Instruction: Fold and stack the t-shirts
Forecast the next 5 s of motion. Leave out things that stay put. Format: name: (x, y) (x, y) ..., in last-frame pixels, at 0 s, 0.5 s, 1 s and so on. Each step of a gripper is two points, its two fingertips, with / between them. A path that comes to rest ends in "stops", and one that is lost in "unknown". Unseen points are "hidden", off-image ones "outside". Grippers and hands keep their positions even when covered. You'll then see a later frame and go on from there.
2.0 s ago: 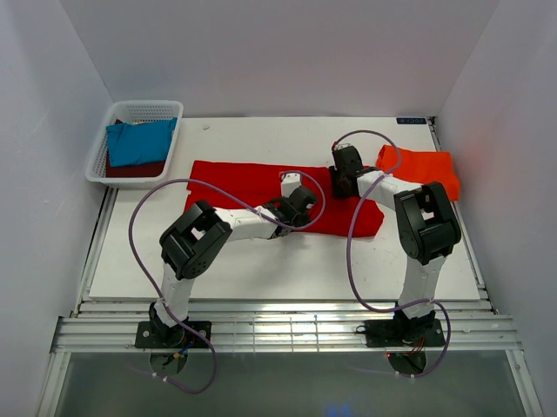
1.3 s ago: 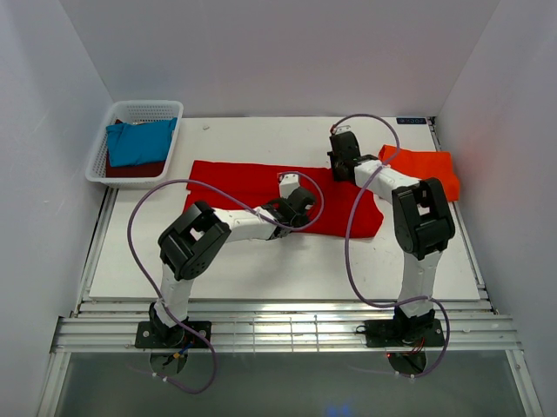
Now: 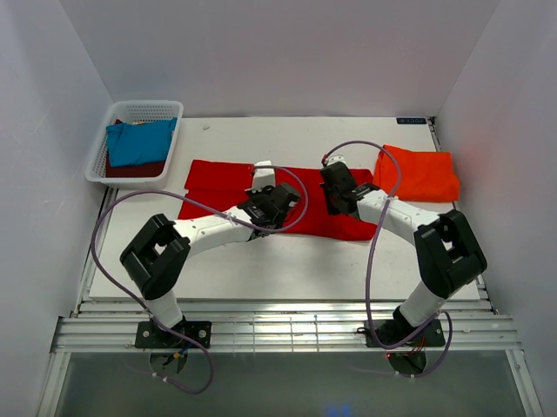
robot's left gripper: (259, 199)/(259, 199) (212, 216)/(212, 216) (213, 218)/(213, 218) (222, 236)/(222, 236) (254, 245)/(254, 245) (291, 258)/(291, 258) (275, 246)/(275, 246) (264, 262)/(264, 262) (277, 258)/(277, 258) (296, 262)/(296, 262) (303, 265)/(303, 265)
robot's right gripper: (336, 205)/(337, 205) (336, 214)/(336, 214) (333, 217)/(334, 217) (330, 186)/(331, 186) (322, 160)/(322, 160) (327, 149)/(330, 149) (317, 145)/(317, 145) (305, 196)/(306, 196) (303, 190)/(304, 190) (303, 183)/(303, 183) (304, 184)/(305, 184)

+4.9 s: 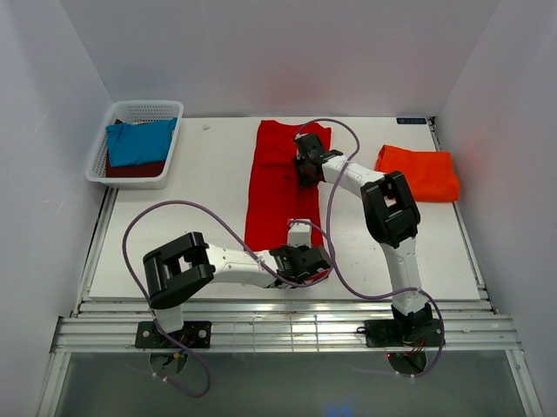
red t-shirt: (286, 199) (287, 201) (292, 207) (292, 207) (292, 207) (292, 207) (292, 207) (293, 206) (296, 196) (297, 184) (296, 179)
robot's left gripper: (304, 265)/(304, 265) (300, 268)/(300, 268) (297, 258)/(316, 262) (238, 250)/(263, 247) (227, 251)/(252, 247) (230, 264)/(254, 260) (234, 268)/(251, 264) (246, 273)/(246, 273) (262, 238)/(262, 238) (263, 207)/(263, 207) (266, 185)/(266, 185)
robot's right gripper: (304, 184)/(304, 184) (312, 189)/(312, 189) (324, 198)/(334, 196) (308, 251)/(322, 248) (302, 278)/(318, 275) (312, 280)/(329, 279) (316, 284)/(324, 284) (319, 284)/(320, 284) (318, 251)/(318, 251) (321, 216)/(321, 216) (327, 196)/(327, 196)

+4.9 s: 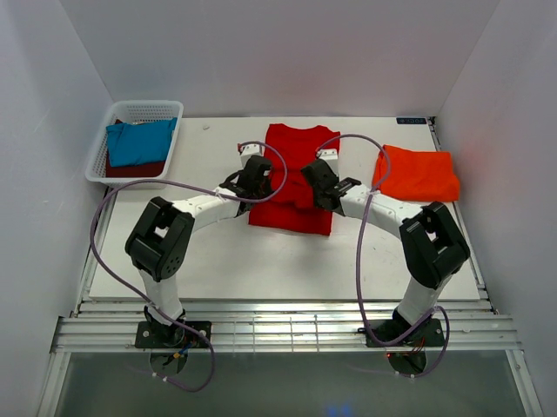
red t-shirt: (296, 179) (296, 179) (296, 178) (296, 178) (296, 178) (295, 184) (297, 196) (299, 207) stops
robot's left gripper: (266, 186)/(266, 186) (266, 184)/(266, 184) (243, 175)/(267, 167) (288, 193)/(288, 193) (290, 210)/(290, 210) (289, 215)/(289, 215) (292, 230)/(292, 230) (290, 249)/(299, 249) (251, 251)/(280, 249) (244, 263)/(272, 259) (247, 262)/(273, 259)
robot's right gripper: (325, 198)/(326, 198) (328, 195)/(329, 195) (327, 182)/(347, 180) (319, 190)/(320, 190) (297, 196)/(298, 196) (294, 197)/(294, 197) (294, 185)/(294, 185) (309, 183)/(324, 180) (322, 249)/(339, 245) (328, 252)/(346, 250) (332, 259)/(349, 258)

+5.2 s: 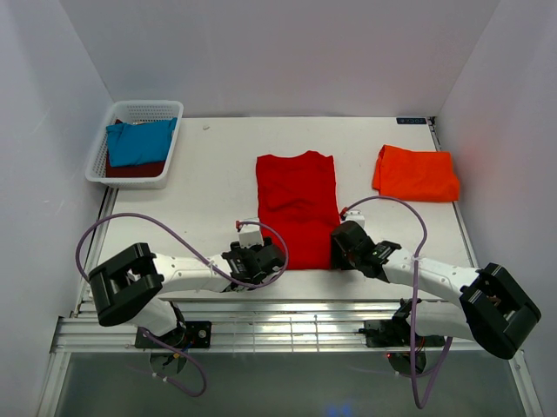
red t-shirt: (299, 211) (299, 211) (297, 216) (294, 224) (294, 210) (295, 202) (296, 194) (296, 183) stops
robot's left gripper: (250, 262)/(271, 259) (268, 263)/(268, 263) (265, 254)/(265, 254) (263, 271)/(263, 271) (255, 224)/(255, 224) (260, 197)/(260, 197) (263, 184)/(263, 184) (236, 160)/(262, 151) (292, 171)/(292, 171) (264, 179)/(292, 175) (259, 178)/(284, 174)
robot's right gripper: (332, 259)/(346, 258) (335, 260)/(336, 260) (327, 246)/(328, 246) (326, 267)/(327, 267) (321, 223)/(322, 223) (328, 192)/(329, 192) (324, 178)/(325, 177) (319, 148)/(339, 146) (316, 162)/(318, 161) (317, 183)/(328, 181) (327, 168)/(354, 167)

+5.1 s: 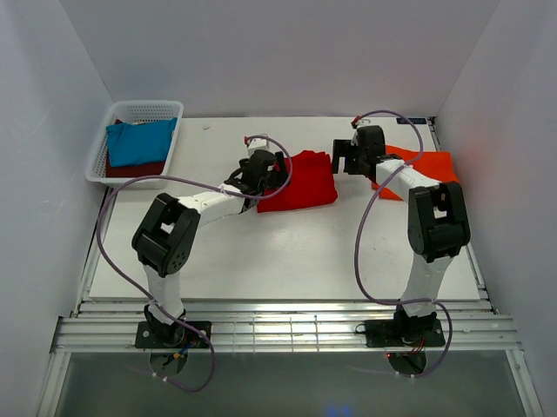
red t-shirt: (296, 182) (296, 182) (295, 182) (293, 183) (297, 181) (329, 171) (373, 166) (405, 162) (410, 166) (414, 171) (418, 175)
robot's left gripper: (262, 178)/(286, 174) (271, 178)/(294, 174) (270, 178)/(294, 174) (270, 178)/(293, 174) (263, 177)/(288, 172) (242, 169)/(269, 162) (235, 198)/(261, 191) (235, 203)/(261, 195) (234, 206)/(260, 198) stops
robot's right gripper: (332, 166)/(357, 166) (326, 171)/(345, 173) (315, 176)/(333, 178) (297, 180)/(312, 178) (305, 182)/(307, 181) (349, 160)/(352, 160) (393, 154)/(397, 153) (423, 147)/(426, 147) (443, 152)/(447, 153) (434, 157)/(463, 160) (431, 138)/(463, 142)

